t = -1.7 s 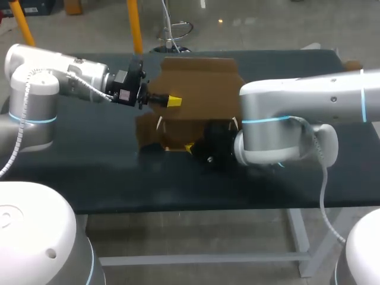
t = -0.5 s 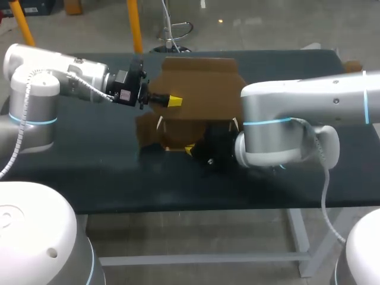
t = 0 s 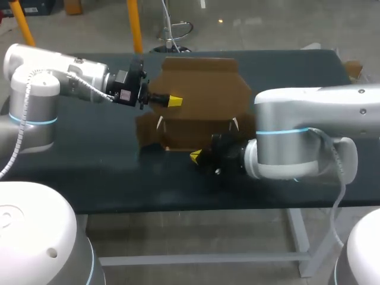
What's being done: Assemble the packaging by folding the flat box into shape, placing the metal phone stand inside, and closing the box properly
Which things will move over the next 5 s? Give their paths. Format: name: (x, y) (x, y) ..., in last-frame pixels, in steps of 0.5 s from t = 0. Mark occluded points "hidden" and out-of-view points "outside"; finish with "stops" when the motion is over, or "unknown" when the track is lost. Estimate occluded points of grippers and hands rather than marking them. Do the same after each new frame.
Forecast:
robot's right gripper: (196, 156) (212, 165) (236, 170) (261, 170) (278, 162) (278, 151) (265, 141) (258, 132) (252, 132) (251, 135) (248, 137)

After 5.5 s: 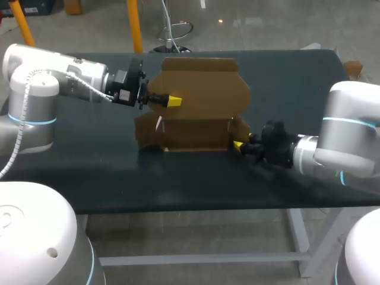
robot's right gripper: (242, 141) (234, 144) (230, 146) (235, 155) (250, 163) (264, 149) (250, 138) (242, 137) (235, 136) stops

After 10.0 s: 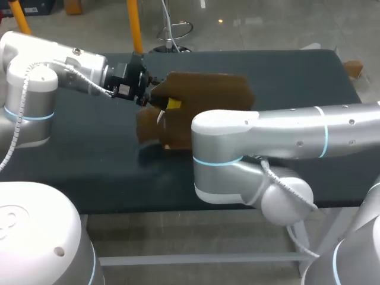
cardboard box: (196, 113) (194, 120) (199, 125) (206, 128) (211, 125) (215, 118) (218, 110) (216, 104) (213, 100) (209, 104) (204, 108)
robot's left gripper: (176, 95) (172, 96) (167, 100) (156, 104) (146, 104) (140, 103) (134, 105) stops
robot's right gripper: (233, 131) (229, 133) (234, 134) (237, 132) (237, 129) (238, 123) (238, 124) (238, 122) (240, 128) (243, 136) (242, 138)

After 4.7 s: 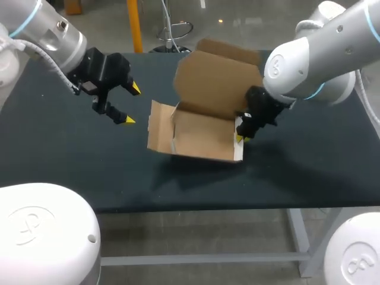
cardboard box: (207, 105) (202, 109) (200, 114) (198, 119) (197, 124) stops
robot's left gripper: (132, 105) (132, 105) (132, 109) (135, 114) (134, 119) (133, 123) stops
robot's right gripper: (242, 139) (241, 139) (241, 143) (239, 146) stops

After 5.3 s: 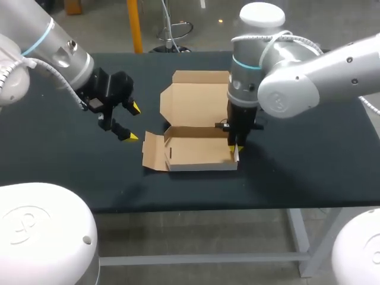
robot's left gripper: (133, 123) (133, 123) (133, 123) (133, 123) (133, 123) (133, 123) (133, 123) (137, 121) (135, 133) (133, 136) (131, 138)

